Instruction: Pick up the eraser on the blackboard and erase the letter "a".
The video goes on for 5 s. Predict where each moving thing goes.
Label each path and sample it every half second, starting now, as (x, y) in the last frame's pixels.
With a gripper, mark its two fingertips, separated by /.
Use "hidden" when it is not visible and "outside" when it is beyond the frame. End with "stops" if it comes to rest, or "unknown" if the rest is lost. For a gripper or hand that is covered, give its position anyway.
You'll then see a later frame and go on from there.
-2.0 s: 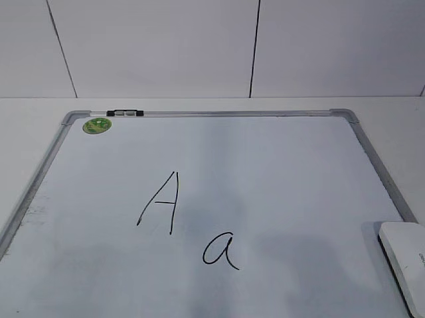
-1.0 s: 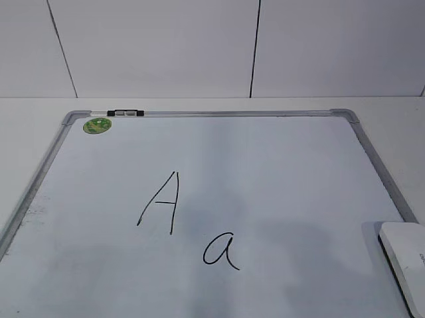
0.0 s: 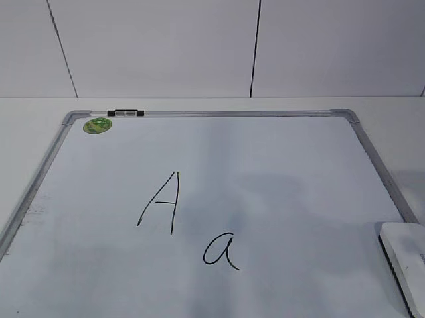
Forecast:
robot's right gripper: outside outside outside (424, 280)/outside (407, 285)/outside (405, 276)/outside (397, 280)/outside (398, 282)/outside (394, 274)/outside (397, 275)/outside (398, 276)/outside

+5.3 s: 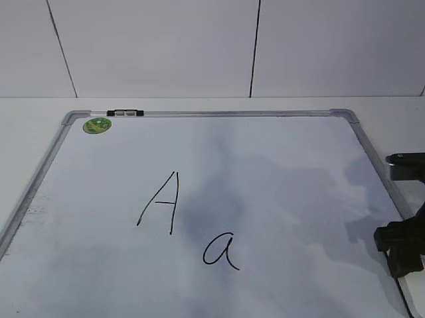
white whiteboard eraser: (419, 269) (419, 269) (424, 247) (384, 205) (333, 184) (287, 192) (275, 195) stops
robot's left gripper: outside outside outside outside outside outside outside outside outside outside/(30, 141) (26, 175)/(51, 175)
robot's right gripper: (399, 277)/outside (400, 277)/outside (409, 253)/outside (374, 203)/(420, 200) (311, 178)/(354, 167) (248, 193)/(288, 175) stops

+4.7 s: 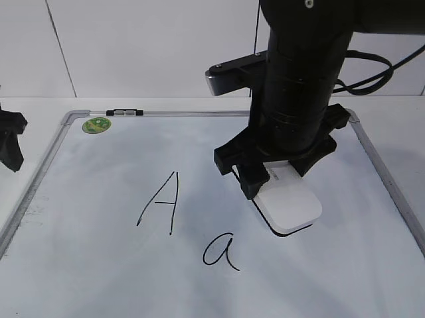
white whiteboard eraser: (276, 194) (276, 194) (277, 194) (278, 193) (278, 193) (278, 193) (271, 224) (255, 226) (254, 236) (251, 239) (235, 254)
robot's left gripper: (9, 154)/(42, 154) (30, 181)/(51, 181) (38, 184)/(55, 184) (35, 185)/(51, 185) (39, 187)/(53, 187) (47, 187)/(48, 187) stops
robot's right gripper: (251, 193)/(290, 174) (251, 193)/(290, 174) (251, 193)/(290, 174) (251, 192)/(290, 173) (252, 192)/(290, 173) (252, 192)/(291, 173) (248, 226)/(283, 205) (234, 228)/(268, 208) (233, 237)/(266, 217) (230, 243)/(263, 222) (213, 257)/(246, 232)

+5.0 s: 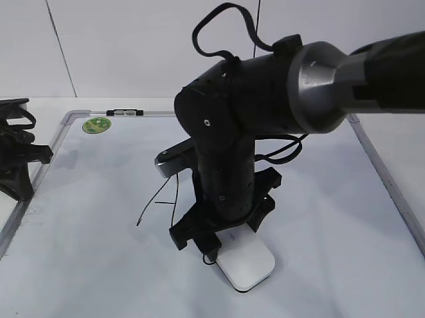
white whiteboard eraser: (234, 255) (228, 262) (236, 256) (253, 239) (277, 195) (319, 141) (368, 130) (385, 148) (377, 170) (377, 179) (377, 182)
robot's right gripper: (211, 259)/(244, 234) (200, 274)/(233, 245) (211, 262)/(244, 237) (235, 242)/(268, 221) (252, 185)/(288, 167) (292, 142)/(332, 127) (347, 130)/(390, 125) (367, 144)/(407, 142) (353, 176)/(391, 173) (357, 182)/(394, 178) (358, 182)/(394, 178)

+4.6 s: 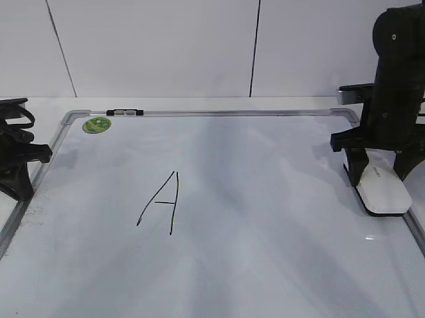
robot's left gripper: (50, 187)/(51, 187) (51, 187)/(52, 187) (51, 187)/(52, 187) (52, 187)/(53, 187) (52, 187)/(53, 187) (52, 187)/(53, 187) (52, 187)/(53, 187) (52, 187)/(53, 187) (41, 182)/(61, 180) (8, 116)/(32, 113) outside
robot's right gripper: (357, 182)/(394, 178) (358, 182)/(394, 178) (355, 183)/(392, 179) (356, 182)/(392, 178) (354, 181)/(391, 177) (354, 183)/(390, 179) (351, 182)/(393, 178) (349, 159)/(392, 155) (351, 147)/(395, 143) (369, 98)/(417, 96) outside

